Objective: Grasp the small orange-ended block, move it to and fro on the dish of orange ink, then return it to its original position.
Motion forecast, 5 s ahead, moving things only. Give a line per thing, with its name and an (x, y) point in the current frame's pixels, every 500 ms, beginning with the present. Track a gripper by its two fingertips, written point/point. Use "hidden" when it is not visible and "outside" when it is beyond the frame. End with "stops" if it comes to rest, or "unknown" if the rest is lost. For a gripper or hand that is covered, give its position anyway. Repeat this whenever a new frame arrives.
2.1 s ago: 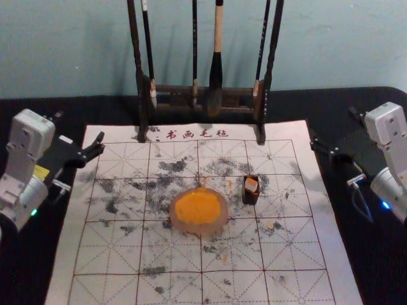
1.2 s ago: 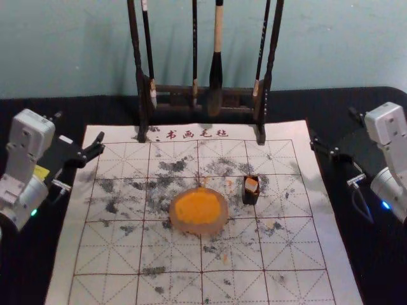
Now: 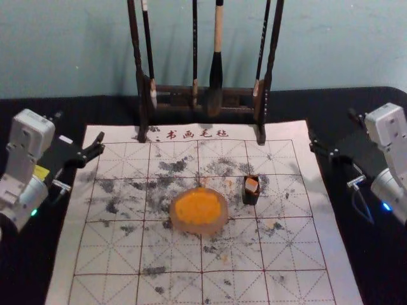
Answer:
small orange-ended block: (251, 190) (251, 190) (251, 190) (251, 190) (251, 190) (251, 190) (251, 190) (251, 190) (251, 189) (252, 186) (263, 162)
robot's right gripper: (312, 131)/(349, 110) (298, 169)/(330, 141) (274, 209)/(299, 173) (251, 201)/(274, 165) (238, 193)/(261, 159) (236, 195)/(259, 161) (235, 197)/(258, 163) (236, 193)/(255, 165) (242, 185)/(250, 173) (246, 181)/(249, 176) (259, 154)/(262, 149)

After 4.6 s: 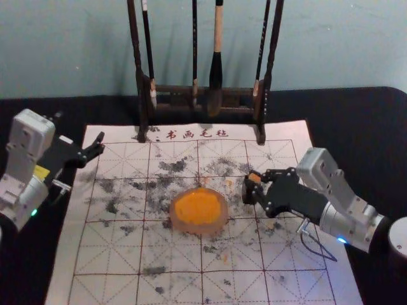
small orange-ended block: (252, 186) (265, 156) (255, 142) (230, 146) (210, 170) (205, 176) (200, 182) (198, 186) (201, 187) (208, 192) (207, 199)
robot's right gripper: (247, 178)/(251, 173) (262, 147)/(266, 143) (260, 127)/(263, 124) (224, 133)/(227, 129) (205, 163)/(207, 159) (197, 171)/(200, 167) (192, 174)/(195, 170) (191, 179)/(193, 174) (194, 178)/(197, 174) (203, 183)/(205, 179) (202, 193)/(204, 189)

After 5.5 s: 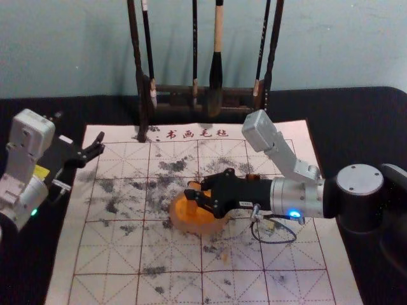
small orange-ended block: (193, 199) (189, 190) (202, 188) (210, 192) (203, 200) (191, 198) (192, 191) (205, 186) (204, 195) (200, 201) (193, 199)
robot's right gripper: (186, 189)/(188, 185) (183, 180)/(185, 176) (196, 178)/(198, 174) (205, 182)/(207, 178) (196, 191)/(198, 187) (183, 189)/(185, 185) (184, 181)/(186, 176) (199, 177)/(201, 173) (203, 186)/(205, 182) (193, 194)/(195, 190) (186, 189)/(188, 185)

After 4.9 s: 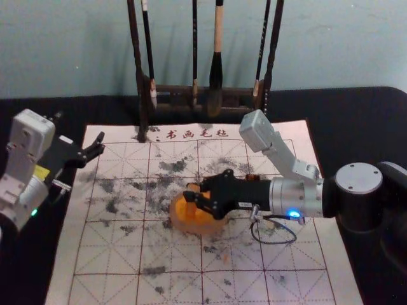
small orange-ended block: (192, 201) (196, 191) (202, 181) (224, 168) (258, 154) (266, 165) (263, 171) (261, 174) (258, 177) (256, 180) (255, 182)
robot's right gripper: (185, 191)/(187, 187) (190, 182)/(192, 178) (196, 176)/(199, 172) (213, 150)/(216, 146) (255, 144)/(259, 141) (263, 154)/(267, 151) (260, 160)/(263, 157) (256, 161)/(260, 158) (253, 164)/(257, 162) (251, 170)/(255, 167) (250, 173)/(254, 170)

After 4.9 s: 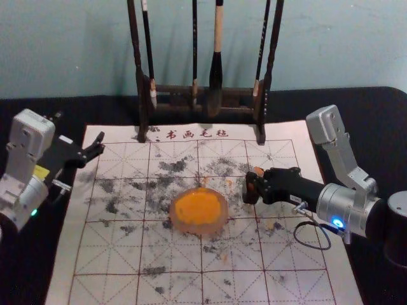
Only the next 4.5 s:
robot's right gripper: (250, 173)/(254, 170) (250, 173)/(254, 170) (244, 175)/(258, 166) (238, 180)/(264, 162) (244, 147)/(275, 126) (290, 133)/(328, 114) (288, 143)/(325, 124) stops

